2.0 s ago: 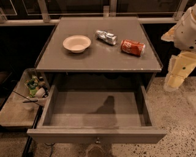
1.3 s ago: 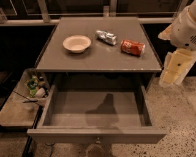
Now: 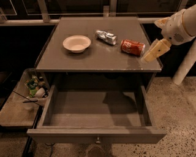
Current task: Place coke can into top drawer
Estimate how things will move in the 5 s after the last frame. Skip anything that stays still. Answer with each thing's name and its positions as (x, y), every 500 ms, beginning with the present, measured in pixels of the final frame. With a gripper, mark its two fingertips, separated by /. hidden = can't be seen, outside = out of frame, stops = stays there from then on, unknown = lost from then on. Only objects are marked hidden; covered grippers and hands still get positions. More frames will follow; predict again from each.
red coke can: (133, 48) (133, 48) (133, 48) (133, 48) (133, 48) (133, 48) (133, 48) (132, 48) (132, 49) (135, 47) (139, 45)
robot gripper with beige fingers: (143, 61)/(155, 22) (142, 62)/(153, 25) (141, 62)/(152, 26) (139, 60)/(148, 27) (135, 58)/(144, 27) (130, 59)/(136, 32) (128, 60)/(134, 33) (128, 57)/(131, 37) (127, 54)/(129, 42) (130, 53)/(131, 39) (133, 51)/(134, 36)

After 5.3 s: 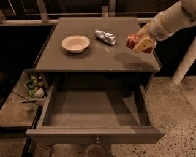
red coke can: (141, 44) (149, 55) (157, 66) (153, 68) (144, 77) (133, 88) (126, 92) (117, 95) (113, 98) (112, 100) (110, 103)
robot gripper with beige fingers: (135, 50)/(136, 35) (142, 62)/(144, 45) (150, 74)/(152, 55) (146, 76)/(148, 56) (138, 84)/(139, 65) (128, 95)/(129, 77) (120, 99)/(122, 82) (111, 101)/(114, 85) (108, 104)/(111, 88) (106, 106)/(111, 92) (105, 109)/(110, 95)

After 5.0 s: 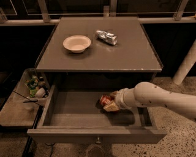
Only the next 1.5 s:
robot gripper with beige fingers: (105, 109)/(110, 95) (105, 109)/(110, 95) (104, 112)/(113, 91) (104, 116)/(116, 87)

